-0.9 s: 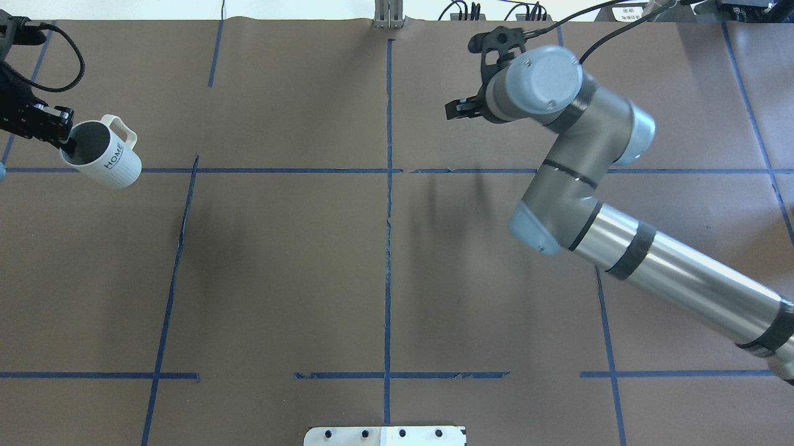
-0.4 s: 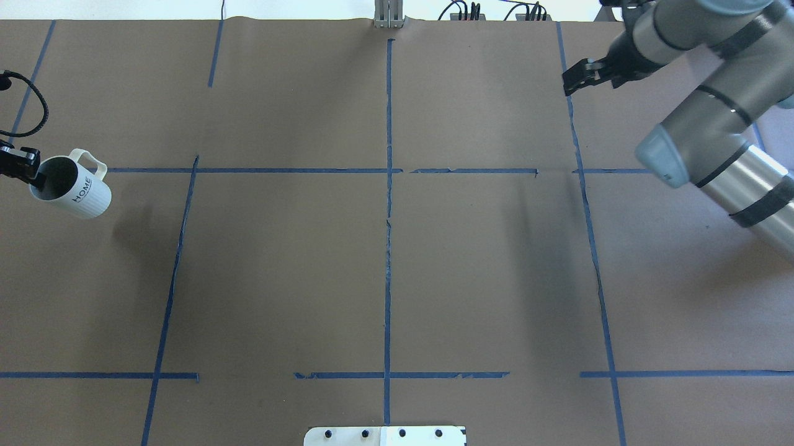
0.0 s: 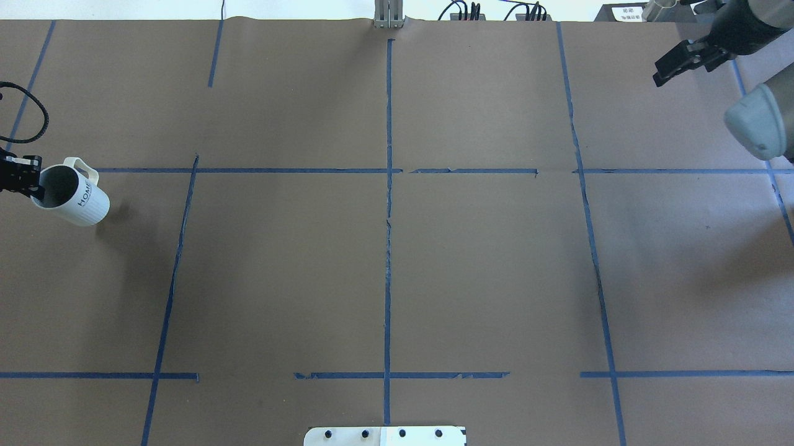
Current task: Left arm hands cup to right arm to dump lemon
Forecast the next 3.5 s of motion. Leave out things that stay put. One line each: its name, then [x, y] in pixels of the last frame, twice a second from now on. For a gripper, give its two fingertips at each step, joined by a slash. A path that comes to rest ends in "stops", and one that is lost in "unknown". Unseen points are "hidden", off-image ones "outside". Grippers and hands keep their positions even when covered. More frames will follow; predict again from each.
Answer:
white mug: [72, 193] [84, 210] stops
robot's left gripper: [38, 193]/[40, 193] [55, 210]/[58, 209] [26, 200]/[69, 196] outside outside outside outside outside
robot's right gripper: [656, 85]/[702, 72] [710, 101]/[758, 84] [726, 107]/[774, 91] outside outside outside outside outside

